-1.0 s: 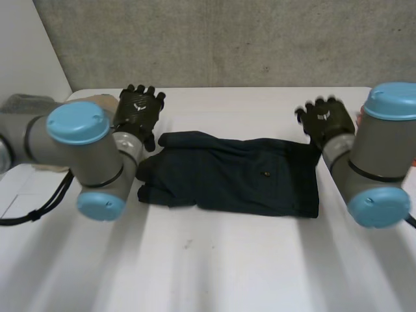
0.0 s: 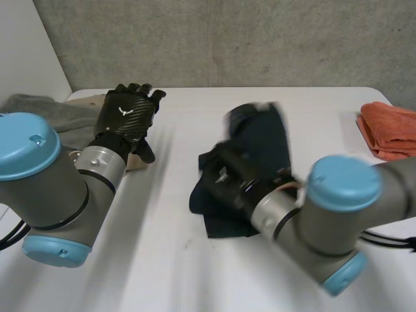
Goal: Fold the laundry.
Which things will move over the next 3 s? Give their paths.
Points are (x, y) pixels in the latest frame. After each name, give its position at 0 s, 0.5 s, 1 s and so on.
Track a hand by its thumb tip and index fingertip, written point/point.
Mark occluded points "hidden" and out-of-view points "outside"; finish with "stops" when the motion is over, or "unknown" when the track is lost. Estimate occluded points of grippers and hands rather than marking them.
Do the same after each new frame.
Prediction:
dark navy shorts: (242, 173) (238, 186) (235, 190) (234, 190) (275, 156) (326, 115) (377, 73)
left black robot hand: (150, 160)/(163, 94) (204, 125)/(216, 51) (202, 205)/(211, 153) (219, 162)/(248, 99) (226, 146)/(263, 76) (229, 136)/(272, 61) (233, 126)/(281, 45)
right black robot hand: (213, 189)/(209, 161) (274, 161)/(258, 95) (268, 206)/(250, 156) (271, 215)/(251, 161) (306, 175)/(288, 131) (349, 123)/(335, 92) (393, 72)/(382, 54)

